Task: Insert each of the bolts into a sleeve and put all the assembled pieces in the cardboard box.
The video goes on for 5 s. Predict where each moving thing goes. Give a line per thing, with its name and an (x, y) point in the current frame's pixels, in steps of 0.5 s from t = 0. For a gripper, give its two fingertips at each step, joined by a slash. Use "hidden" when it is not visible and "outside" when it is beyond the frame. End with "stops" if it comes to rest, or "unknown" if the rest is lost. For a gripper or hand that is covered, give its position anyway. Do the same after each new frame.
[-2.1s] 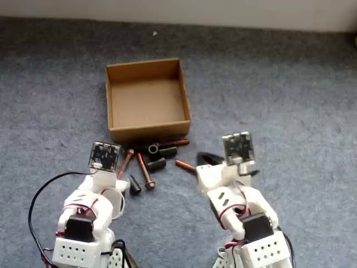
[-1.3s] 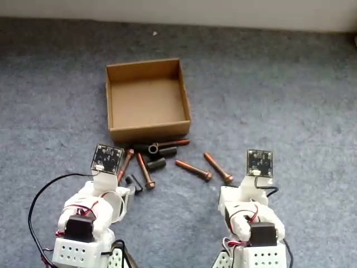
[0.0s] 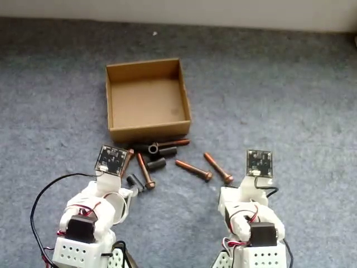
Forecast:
left gripper: (124, 186)/(132, 188) (118, 183)/(126, 185) (89, 177)/(98, 177) (82, 176)/(91, 175) (82, 178)/(91, 177) (83, 179)/(93, 178) (83, 179)/(93, 178) (83, 179)/(93, 178) (83, 179)/(93, 178) (83, 178)/(92, 177) (81, 174)/(91, 172)
right gripper: (230, 188)/(235, 187) (233, 178)/(238, 174) (231, 173)/(236, 170) (197, 165)/(206, 156) (155, 169)/(170, 151) (156, 171)/(170, 152) (154, 170)/(167, 150) (153, 175)/(165, 157) (152, 180)/(163, 165) (152, 182)/(160, 171) (170, 177)/(177, 169)

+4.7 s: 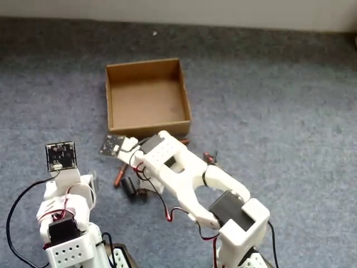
copper flanged bolt: (124, 167) (124, 167) (124, 167) (124, 167) (123, 164) (120, 159) (115, 150) (100, 124) (115, 116) (139, 122) (144, 134)
black cylindrical sleeve: hidden hidden (209, 177) (209, 174) (209, 173) (209, 173) (205, 170) (183, 157) (167, 147) (156, 161) (155, 161)
left gripper: (83, 177)/(92, 175) (81, 173)/(90, 171) (90, 164)/(103, 165) (109, 160)/(124, 163) (116, 157)/(130, 161) (116, 153)/(127, 156) (113, 144)/(121, 146) (95, 120)/(107, 120) (111, 109)/(126, 109) (136, 116)/(152, 117) (140, 124)/(162, 130)
right gripper: (152, 182)/(160, 172) (181, 174)/(189, 167) (200, 177)/(209, 170) (205, 178)/(215, 171) (205, 176)/(215, 169) (205, 176)/(215, 170) (200, 174)/(211, 167) (177, 163)/(190, 156) (158, 152)/(173, 144) (148, 169)/(161, 156) (149, 168)/(161, 155)

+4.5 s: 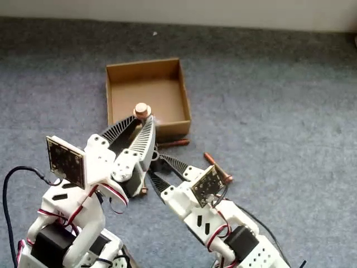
copper flanged bolt: (139, 122) (144, 134) (149, 146) (157, 154) (171, 152) (176, 144) (177, 122) (177, 94) (177, 99) stops
black cylindrical sleeve: (156, 161) (155, 161) (154, 161) (157, 160) (171, 158) (176, 150) (177, 127) (177, 98) hidden (178, 106) (178, 106)
left gripper: (136, 116)/(152, 117) (140, 124)/(162, 130) (144, 131)/(172, 143) (140, 136)/(175, 152) (86, 143)/(118, 150) (72, 164)/(88, 165) (81, 175)/(90, 176) stops
right gripper: (148, 169)/(161, 156) (149, 168)/(161, 155) (149, 167)/(161, 153) (152, 166)/(164, 152) (163, 162)/(177, 153) (168, 153)/(183, 147) (170, 131)/(184, 125) (170, 102)/(184, 98) (175, 101)/(195, 94) (168, 146)/(186, 134) (162, 165)/(175, 152)

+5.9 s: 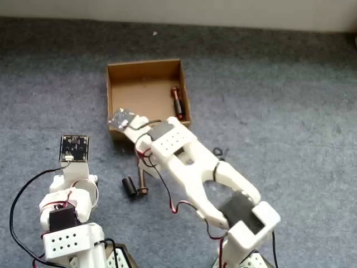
black cylindrical sleeve: hidden (184, 156) (217, 155) (250, 154) (272, 154) (277, 154) (282, 154) (285, 154) (286, 155) (277, 154) (264, 153)
left gripper: (82, 176)/(91, 177) (82, 177)/(91, 178) (103, 167)/(112, 170) (123, 157)/(132, 163) (145, 152)/(152, 162) (167, 155)/(171, 168) (190, 159)/(189, 174) (200, 162)/(198, 176) (201, 166)/(199, 175) (183, 157)/(185, 164) (158, 144)/(165, 151)
right gripper: (158, 164)/(166, 154) (180, 160)/(189, 152) (212, 157)/(223, 154) (244, 155)/(256, 155) (266, 153)/(278, 156) (271, 153)/(283, 157) (275, 153)/(287, 157) (278, 153)/(290, 158) (279, 153)/(291, 158) (270, 154)/(282, 157) (257, 153)/(270, 155)

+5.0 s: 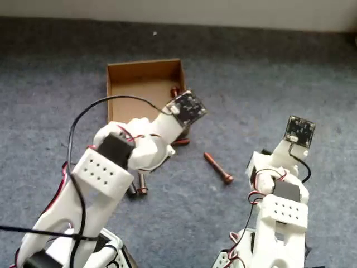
copper flanged bolt: hidden hidden (122, 131) (133, 128) (147, 135) (153, 140) (159, 143) (163, 148) (179, 146) (189, 143) (190, 143)
black cylindrical sleeve: (266, 154) (232, 146) (187, 151) (161, 155) (161, 155) hidden (159, 152) (163, 154) (179, 151) (190, 148) (191, 149)
left gripper: (161, 145)/(167, 151) (128, 138)/(139, 141) (117, 125)/(132, 125) (128, 120)/(144, 120) (142, 126)/(158, 128) (147, 132)/(163, 135) (151, 137)/(171, 144) (134, 137)/(158, 146) (93, 146)/(116, 151) (74, 160)/(91, 162) (83, 170)/(94, 171)
right gripper: (259, 154)/(272, 156) (223, 146)/(239, 148) (179, 152)/(193, 147) (153, 159)/(167, 147) (154, 160)/(167, 148) (154, 161)/(166, 148) (154, 160)/(166, 148) (157, 157)/(171, 147) (171, 149)/(186, 144) (181, 145)/(197, 142) (182, 147)/(197, 142)

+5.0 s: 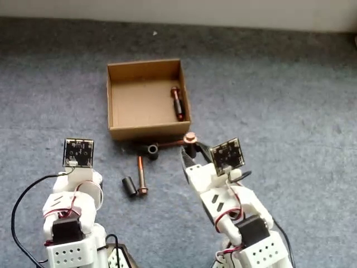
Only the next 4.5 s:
copper flanged bolt: (190, 143) (182, 122) (173, 101) hidden hidden hidden (153, 111) hidden (153, 111) hidden
black cylindrical sleeve: (191, 149) (182, 127) (174, 104) hidden hidden hidden (152, 110) hidden (152, 110) hidden
black cylindrical sleeve: (153, 151) (153, 151) (153, 151) hidden hidden hidden (161, 164) hidden hidden hidden
right gripper: (182, 147)/(197, 142) (174, 127)/(189, 122) (166, 108)/(181, 102) (159, 113)/(174, 107) (152, 136)/(168, 127) (150, 155)/(166, 144) (161, 160)/(176, 149) (161, 165)/(176, 152) (157, 168)/(171, 155) (157, 169)/(168, 158)

